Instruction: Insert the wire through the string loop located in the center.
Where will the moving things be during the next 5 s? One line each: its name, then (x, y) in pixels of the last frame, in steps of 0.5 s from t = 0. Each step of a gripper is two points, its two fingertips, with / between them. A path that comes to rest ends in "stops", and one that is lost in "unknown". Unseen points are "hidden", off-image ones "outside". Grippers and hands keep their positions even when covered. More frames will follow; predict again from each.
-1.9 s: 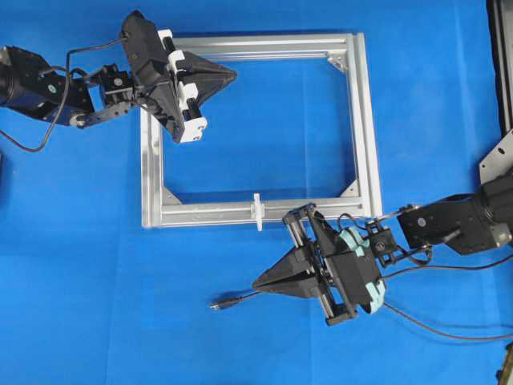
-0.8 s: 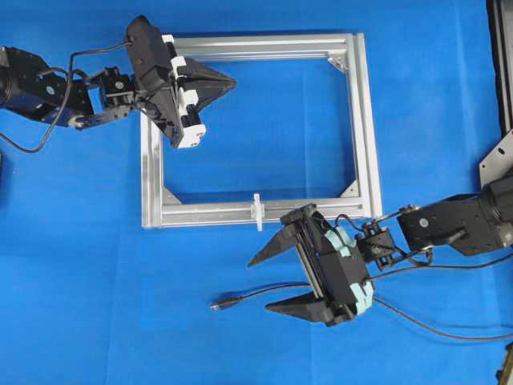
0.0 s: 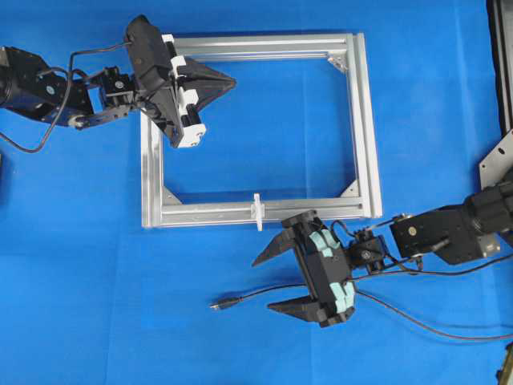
black wire with USB plug: (365, 295) (365, 295) (364, 291) (365, 289) (367, 285) (368, 280) stops
robot's right gripper: (268, 317)/(252, 265) (261, 320)/(247, 270) (253, 309)/(246, 284) (248, 297)/(248, 296) (252, 295)/(252, 293) (259, 291)/(259, 290) (259, 291)/(259, 290) (260, 291)/(259, 289) (260, 291)/(259, 289) (259, 291)/(259, 289) (265, 289)/(264, 287)

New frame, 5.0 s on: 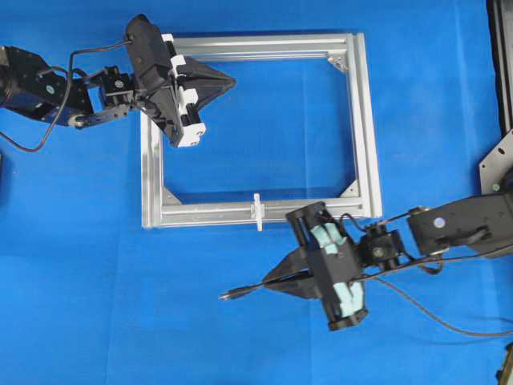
black wire with USB plug: (371, 278) (399, 259) (407, 253) (404, 220) (402, 212) stops
robot's right gripper: (265, 289)/(265, 287) (317, 271)/(316, 270) (330, 266)/(329, 265) (317, 220)/(317, 219) (314, 207)/(314, 205) stops

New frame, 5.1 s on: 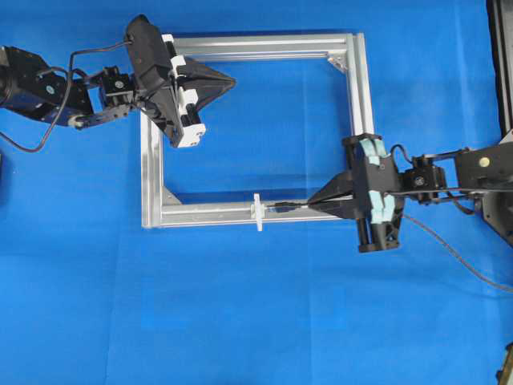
black wire with USB plug: (398, 213) (378, 223) (371, 229) stops
robot's left gripper: (234, 82)/(235, 85) (234, 82)/(235, 85) (234, 82)/(235, 85) (235, 103)/(236, 107) (230, 177)/(231, 180) (227, 215)/(226, 218) (227, 211)/(226, 226) (232, 200)/(226, 256) (232, 201)/(226, 256) (232, 199)/(227, 253) (232, 196)/(228, 249)
robot's right gripper: (309, 208)/(309, 206) (273, 212)/(273, 210) (259, 213)/(259, 211) stops

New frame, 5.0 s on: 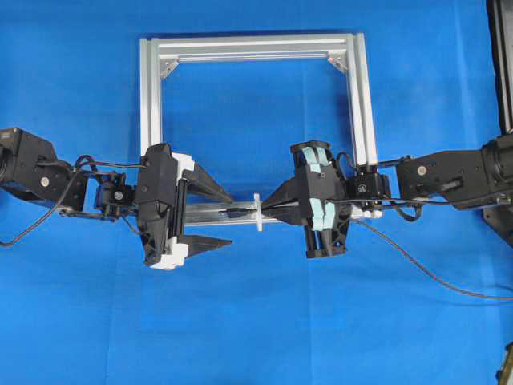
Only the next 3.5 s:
robot's left gripper: (232, 196)/(228, 249) (232, 196)/(228, 249) (232, 196)/(228, 249) (232, 196)/(228, 249) (232, 196)/(228, 248) (233, 211)/(233, 219) stops
robot's right gripper: (259, 213)/(259, 211) (259, 213)/(259, 211) (259, 213)/(259, 211) (259, 213)/(259, 211) (259, 213)/(259, 211) (259, 214)/(259, 212) (260, 229)/(258, 198) (261, 241)/(258, 187)

